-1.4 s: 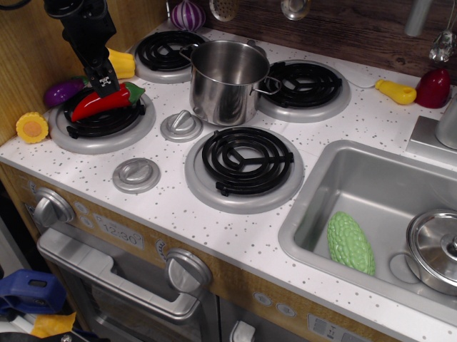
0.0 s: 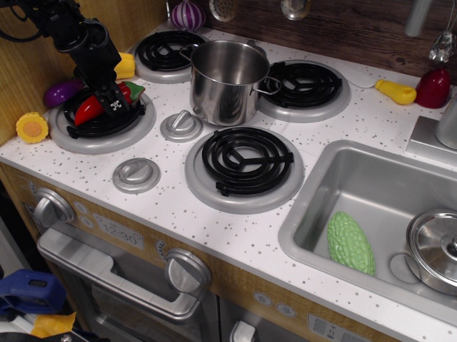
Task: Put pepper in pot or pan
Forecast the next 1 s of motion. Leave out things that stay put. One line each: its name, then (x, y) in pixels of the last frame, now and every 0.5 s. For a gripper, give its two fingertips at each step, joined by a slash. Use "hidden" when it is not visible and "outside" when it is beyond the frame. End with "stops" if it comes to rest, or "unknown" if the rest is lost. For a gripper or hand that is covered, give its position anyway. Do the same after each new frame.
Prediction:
red chili pepper: (109, 100) (125, 54) (151, 24)
black robot gripper: (120, 115)/(108, 98) (142, 72)/(128, 54) (172, 44)/(159, 26)

